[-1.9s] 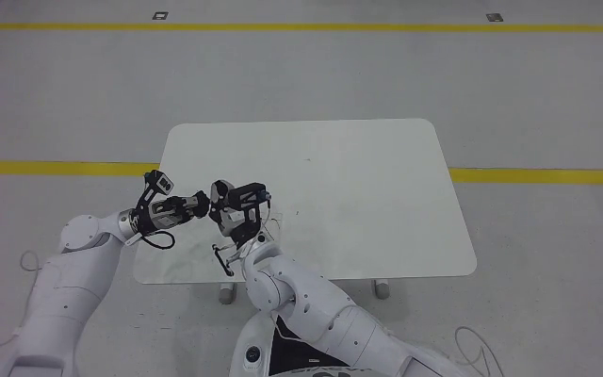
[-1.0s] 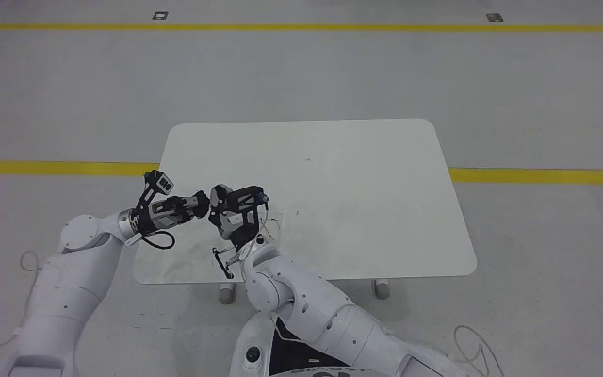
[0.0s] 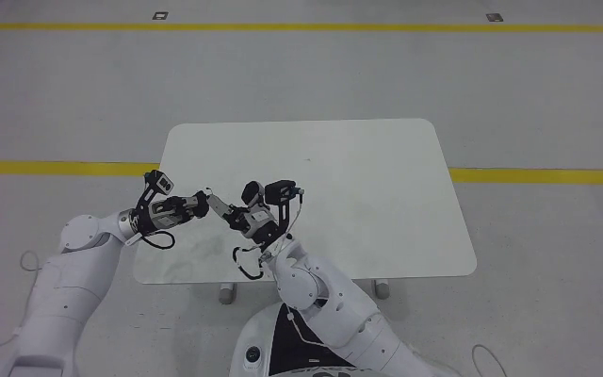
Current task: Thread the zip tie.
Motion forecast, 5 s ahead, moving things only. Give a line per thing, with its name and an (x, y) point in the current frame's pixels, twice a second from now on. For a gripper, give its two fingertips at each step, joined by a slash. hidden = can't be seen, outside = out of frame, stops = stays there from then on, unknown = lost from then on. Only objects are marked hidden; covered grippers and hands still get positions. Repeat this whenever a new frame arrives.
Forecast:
black zip tie: (210, 195) (211, 194) (207, 188) (196, 175) (189, 167) (189, 168) (203, 177) stops
robot's left gripper: (209, 200)/(209, 199) (209, 200)/(209, 199) (209, 200)/(209, 199) (194, 175)/(193, 175) (194, 174)/(193, 173) (195, 177)/(194, 177) (207, 184)/(206, 184) stops
robot's right gripper: (207, 198)/(249, 186) (238, 194)/(247, 205) (239, 194)/(245, 208) (239, 194)/(245, 208) (239, 194)/(245, 208) (239, 194)/(245, 208) (239, 194)/(245, 208) (242, 180)/(233, 210) (242, 173)/(227, 208) (248, 158)/(219, 199) (249, 159)/(217, 200)

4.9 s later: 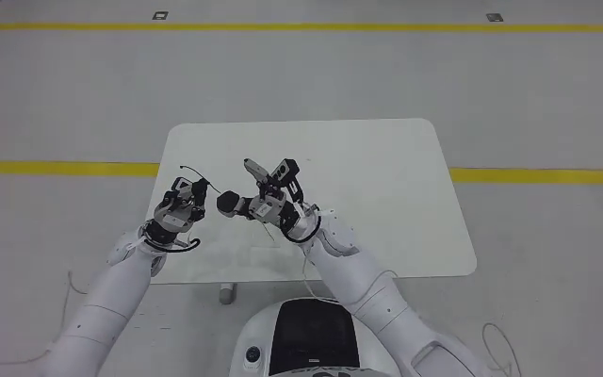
black zip tie: (203, 177) (201, 176) (202, 178) (206, 180) (212, 183) (215, 184) (218, 184) (221, 184) (223, 185) (225, 186) (228, 186)
robot's right gripper: (250, 158)/(218, 200) (230, 171)/(217, 190) (219, 181)/(216, 186) (220, 184)/(220, 184) (229, 181)/(228, 182) (233, 181)/(232, 181) (235, 182)/(234, 182) (237, 182)/(237, 183) (240, 183)/(239, 183) stops

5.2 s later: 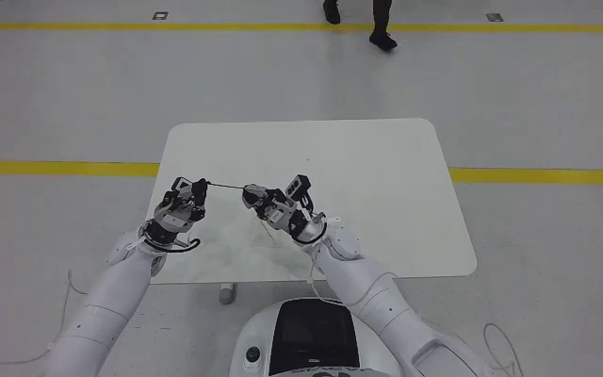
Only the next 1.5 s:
black zip tie: (229, 187) (217, 194) (212, 197) (212, 197)
robot's right gripper: (245, 184)/(245, 185) (254, 179)/(253, 180) (275, 159)/(256, 190) (287, 157)/(280, 177)

